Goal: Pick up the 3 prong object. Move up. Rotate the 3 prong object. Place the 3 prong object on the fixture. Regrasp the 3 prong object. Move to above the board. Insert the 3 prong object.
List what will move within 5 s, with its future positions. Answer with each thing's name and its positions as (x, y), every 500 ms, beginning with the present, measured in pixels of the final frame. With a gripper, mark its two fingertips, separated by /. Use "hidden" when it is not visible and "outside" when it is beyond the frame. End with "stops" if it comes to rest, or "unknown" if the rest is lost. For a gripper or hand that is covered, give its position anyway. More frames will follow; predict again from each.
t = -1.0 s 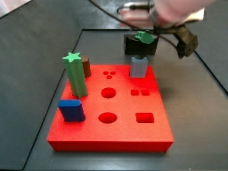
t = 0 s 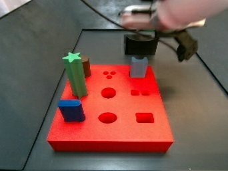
green three-prong peg: (144, 28) (149, 6) hidden hidden hidden hidden hidden (112, 2) (114, 4) (120, 7) (119, 10)
gripper: (150, 30)/(140, 30) (156, 10)/(144, 10) outside outside outside outside outside outside outside outside outside

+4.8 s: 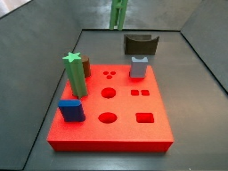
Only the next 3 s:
green three-prong peg: (119, 8) (120, 13) (123, 28) (120, 37) (117, 43) (115, 45) (117, 46)
gripper: outside outside (135, 18)/(123, 19) (134, 31)/(125, 33) (126, 36)/(118, 39) (125, 37)/(117, 41) (126, 40)/(118, 44)

